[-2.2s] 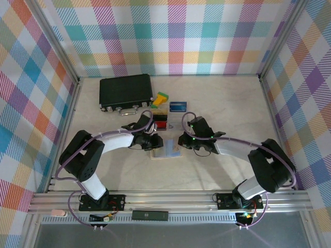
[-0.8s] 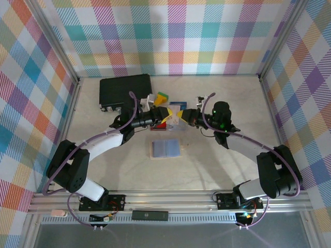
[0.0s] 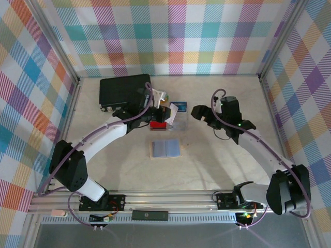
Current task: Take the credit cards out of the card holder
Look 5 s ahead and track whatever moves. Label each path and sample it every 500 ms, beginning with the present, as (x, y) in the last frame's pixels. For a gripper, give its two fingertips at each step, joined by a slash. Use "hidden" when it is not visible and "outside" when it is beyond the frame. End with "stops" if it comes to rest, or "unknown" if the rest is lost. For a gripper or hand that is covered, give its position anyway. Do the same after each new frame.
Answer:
white credit card: (172, 114) (173, 117) (175, 120) (177, 122) (177, 123) (177, 124) (177, 125) (177, 125) hidden hidden hidden
robot's left gripper: (170, 112)/(170, 112) (173, 110)/(173, 110) (175, 123)/(175, 123) (178, 122)/(178, 122) (178, 122)/(178, 123) (179, 119)/(179, 123) (174, 108)/(177, 115) (144, 112)/(158, 119) (119, 113)/(138, 112) (103, 121)/(121, 114) (103, 124)/(121, 116)
robot's right gripper: (193, 112)/(204, 118) (205, 116)/(219, 124) (208, 116)/(222, 125) (208, 116)/(221, 125) (208, 116)/(221, 125) (208, 116)/(221, 125) (206, 117)/(219, 126) (184, 129)/(200, 134) (160, 142)/(175, 141) (154, 145)/(168, 143) (155, 146)/(169, 144)

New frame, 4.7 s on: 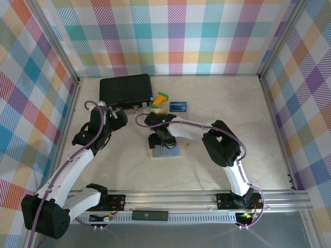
robot's left gripper: (103, 123)/(120, 115) (104, 125)/(121, 116) (110, 133)/(125, 125) (126, 143)/(133, 139) (150, 146)/(152, 145) (154, 146)/(155, 146) (156, 148)/(156, 148) (155, 147)/(155, 147) (156, 143)/(157, 143) (156, 142)/(157, 142) (155, 145)/(155, 145)
robot's right gripper: (154, 146)/(168, 144) (156, 146)/(169, 144) (159, 146)/(168, 145) (163, 146)/(169, 145) (165, 145)/(170, 145) (166, 145)/(170, 145) (166, 145)/(171, 145) (176, 141)/(183, 141) (179, 135)/(185, 135) (167, 138)/(171, 140) (167, 145)/(169, 146)

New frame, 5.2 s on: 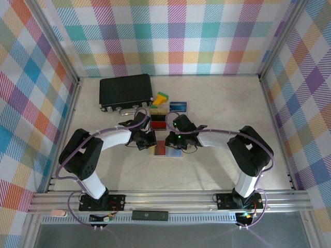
red credit card: (160, 148) (160, 148) (160, 148) (160, 148) (160, 147) (160, 147) (161, 147) (161, 147) (161, 147) (164, 146) (167, 145)

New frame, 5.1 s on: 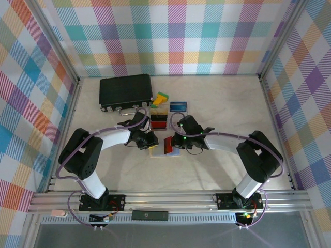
red credit card: (168, 145) (169, 133) (163, 123) (158, 122) (158, 124) (158, 125) (158, 125) (158, 125) (158, 125) hidden hidden
robot's left gripper: (154, 145)/(157, 144) (143, 132)/(150, 128) (114, 133)/(127, 123) (103, 135)/(119, 124) (99, 136)/(114, 124) (100, 136)/(115, 125) (100, 136)/(116, 125) (100, 136)/(116, 125) (105, 136)/(120, 125) (108, 138)/(122, 127) (106, 138)/(121, 127)
robot's right gripper: (172, 144)/(172, 144) (173, 134)/(174, 134) (166, 124)/(166, 124) (160, 120)/(160, 120) (160, 122)/(160, 122) (160, 123)/(160, 123) (160, 123)/(160, 121) (158, 123)/(160, 117) (167, 130)/(177, 125) (156, 146)/(172, 142) (154, 146)/(169, 143)

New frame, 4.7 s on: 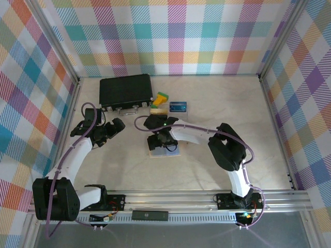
robot's left gripper: (107, 138)/(121, 127) (106, 138)/(121, 127) (108, 137)/(122, 126) (112, 138)/(125, 127) (122, 138)/(132, 129) (143, 143)/(147, 140) (154, 145)/(155, 145) (155, 145)/(156, 145) (154, 146)/(156, 145) (158, 147)/(160, 146) (169, 146)/(172, 144)
robot's right gripper: (154, 146)/(169, 142) (153, 147)/(168, 144) (154, 148)/(168, 145) (157, 147)/(169, 145) (160, 146)/(168, 145) (164, 146)/(168, 145) (164, 146)/(168, 145) (166, 145)/(172, 145) (179, 142)/(185, 142) (179, 142)/(185, 142) (184, 139)/(190, 141)

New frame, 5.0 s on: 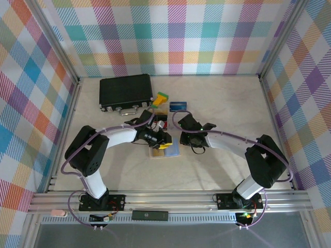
robot's left gripper: (168, 146)/(172, 144) (164, 144)/(170, 141) (147, 140)/(152, 138) (150, 143)/(153, 141) (151, 145)/(153, 144) (150, 147)/(151, 147) (150, 147)/(151, 147) (150, 147)/(151, 147) (150, 147)/(151, 147) (149, 147)/(151, 146) (149, 145)/(151, 144)
robot's right gripper: (184, 139)/(190, 141) (182, 138)/(188, 139) (166, 139)/(169, 140) (161, 140)/(163, 141) (162, 144)/(164, 145) (162, 145)/(164, 146) (162, 146)/(163, 146) (161, 146)/(163, 147) (161, 147)/(162, 147) (163, 146)/(163, 146) (165, 145)/(165, 145)

